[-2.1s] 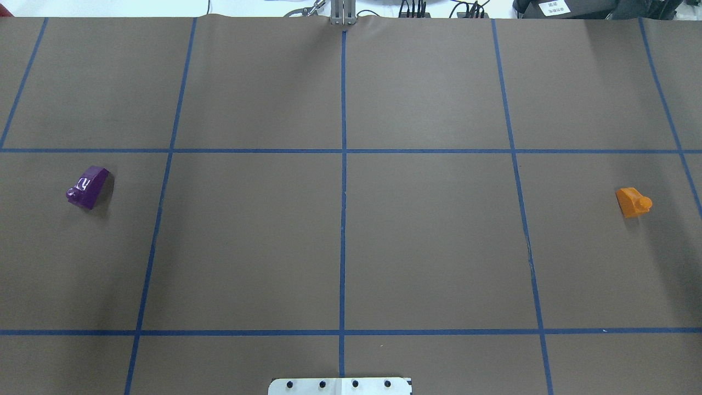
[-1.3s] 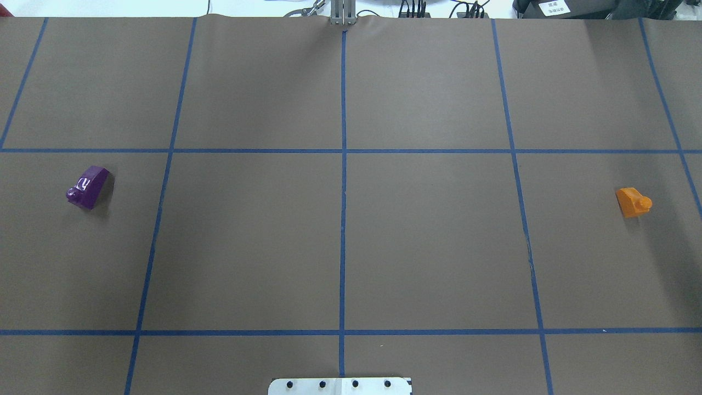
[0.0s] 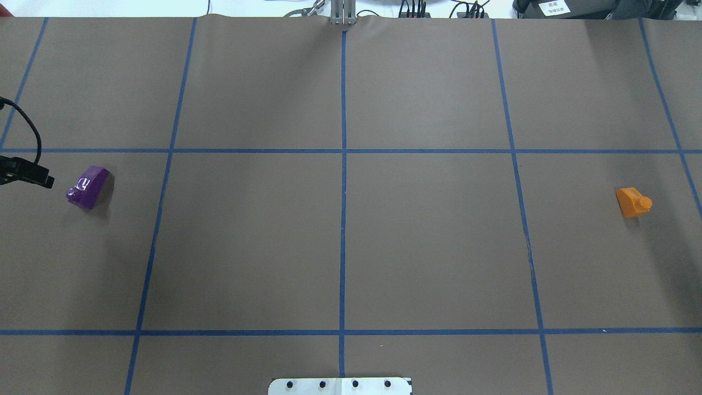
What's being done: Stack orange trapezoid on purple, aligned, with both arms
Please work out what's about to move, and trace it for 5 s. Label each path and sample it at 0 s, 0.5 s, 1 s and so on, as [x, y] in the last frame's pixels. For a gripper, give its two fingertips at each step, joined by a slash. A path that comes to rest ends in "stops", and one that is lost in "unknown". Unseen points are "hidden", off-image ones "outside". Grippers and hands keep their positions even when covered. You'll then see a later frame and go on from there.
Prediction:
purple trapezoid block: [88, 188] [88, 188] [88, 188] [88, 188] [86, 186] [91, 179] [168, 170] [248, 161] [328, 151] [344, 161] [347, 171]
robot's left gripper: [14, 178]/[57, 185] [45, 183]/[84, 191] [61, 184]/[99, 192] [64, 187]/[100, 196] [75, 192]/[93, 196] [83, 187]/[97, 190] [171, 157]/[186, 162] [278, 139]/[292, 146] [326, 153]/[339, 160] [333, 166]/[345, 174] [334, 170]/[352, 183]
robot's right gripper: outside outside outside outside outside outside outside outside outside [699, 157]/outside [686, 169]/outside

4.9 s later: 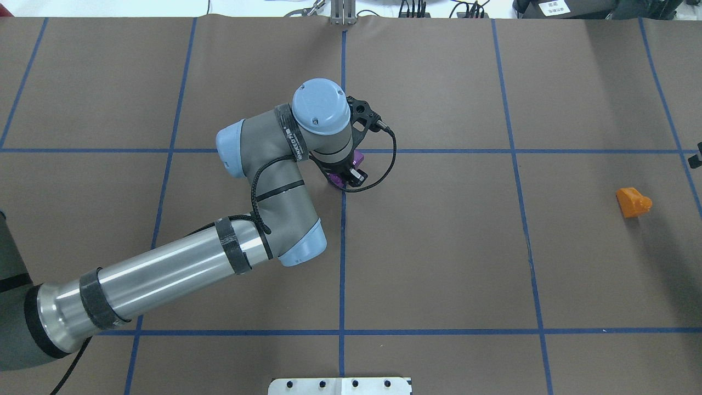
orange trapezoid block: [633, 202] [633, 202] [633, 202] [633, 202] [633, 202] [631, 201] [600, 180] [501, 148] [417, 148] [345, 160] [341, 166]
robot's left gripper: [335, 171]/[348, 181] [331, 161]/[361, 183] [327, 150]/[357, 173] [324, 145]/[355, 168] [323, 143]/[354, 165] [320, 136]/[351, 158] [273, 104]/[307, 127] [159, 90]/[192, 116] [53, 77]/[84, 108] [16, 84]/[47, 115] [10, 84]/[41, 115]
robot's right gripper: [689, 167]/outside [663, 179]/outside [637, 190]/[677, 189] [621, 198]/[660, 197] [616, 201]/[652, 200] [622, 203]/[636, 203] [593, 180]/[608, 183] [489, 139]/[503, 147] [400, 146]/[412, 157] [347, 155]/[355, 167] [340, 163]/[348, 175]

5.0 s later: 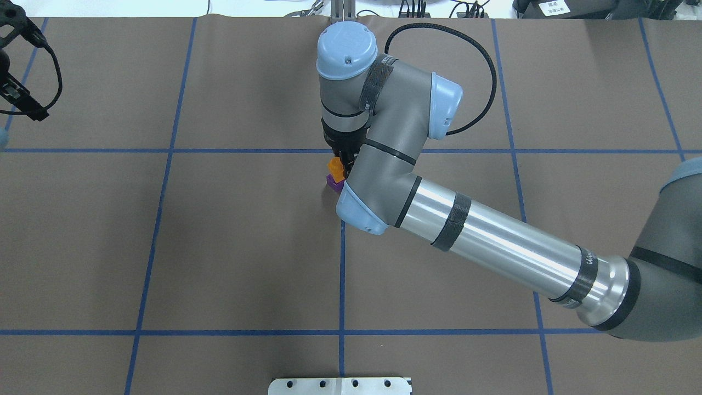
robot's left gripper: [10, 84]/[41, 115] [8, 87]/[40, 118] [6, 90]/[38, 121] [6, 90]/[38, 121] [6, 90]/[38, 121] [6, 90]/[38, 121] [6, 90]/[38, 121] [6, 90]/[38, 120] [2, 86]/[35, 117] outside/[7, 110] outside
robot's right gripper: [340, 163]/[348, 175] [338, 161]/[346, 173] [339, 160]/[347, 172] [338, 161]/[346, 172] [338, 161]/[346, 173] [338, 163]/[346, 174] [337, 164]/[345, 175] [330, 155]/[346, 178] [325, 117]/[352, 151] [407, 106]/[448, 135] [559, 100]/[606, 110]

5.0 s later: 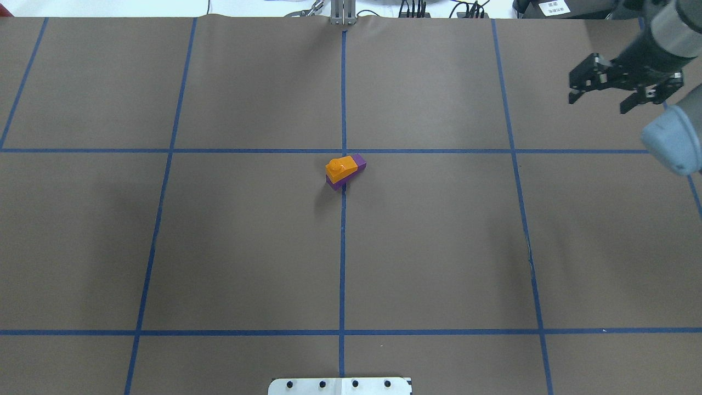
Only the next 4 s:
robot's right gripper: [572, 102]/[619, 110] [696, 136]/outside outside outside outside outside outside outside outside

